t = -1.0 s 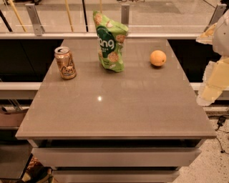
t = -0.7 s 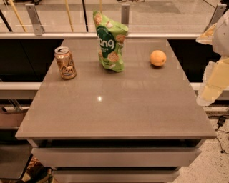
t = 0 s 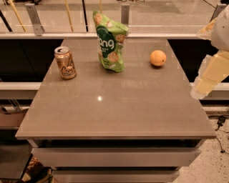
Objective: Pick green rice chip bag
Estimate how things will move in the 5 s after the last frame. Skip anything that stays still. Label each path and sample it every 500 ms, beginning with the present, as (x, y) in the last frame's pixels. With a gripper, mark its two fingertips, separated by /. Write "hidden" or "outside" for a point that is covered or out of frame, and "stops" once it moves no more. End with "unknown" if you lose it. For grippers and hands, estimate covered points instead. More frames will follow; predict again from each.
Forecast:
robot gripper with yellow fingers: (196, 95)/(198, 35) (189, 81)/(197, 27) (179, 66)/(194, 19) (168, 52)/(189, 10) (157, 37)/(185, 1) (145, 36)/(175, 3) (133, 36)/(165, 4) (122, 36)/(156, 7) (113, 37)/(147, 9) (111, 33)/(147, 10) (107, 30)/(144, 8)

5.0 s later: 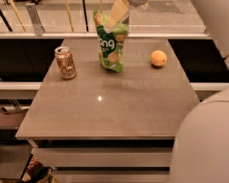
green rice chip bag: (110, 43) (110, 43) (110, 43) (110, 43) (110, 43) (110, 43) (110, 43) (110, 43) (109, 44) (111, 39) (112, 35)
robot gripper with yellow fingers: (107, 30)/(144, 8) (102, 32)/(138, 9) (96, 36)/(129, 15) (91, 40)/(123, 21) (90, 44)/(121, 25) (95, 48)/(118, 31) (100, 49)/(114, 36) (102, 48)/(110, 41) (102, 48)/(109, 42) (104, 44)/(110, 38) (105, 40)/(112, 34)

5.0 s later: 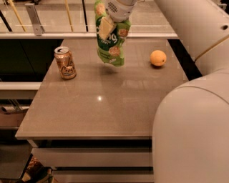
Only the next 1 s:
green rice chip bag: (112, 35) (114, 25) (117, 16)
robot gripper with yellow fingers: (105, 40)/(112, 34) (107, 32)/(114, 25) (109, 24)/(116, 16)

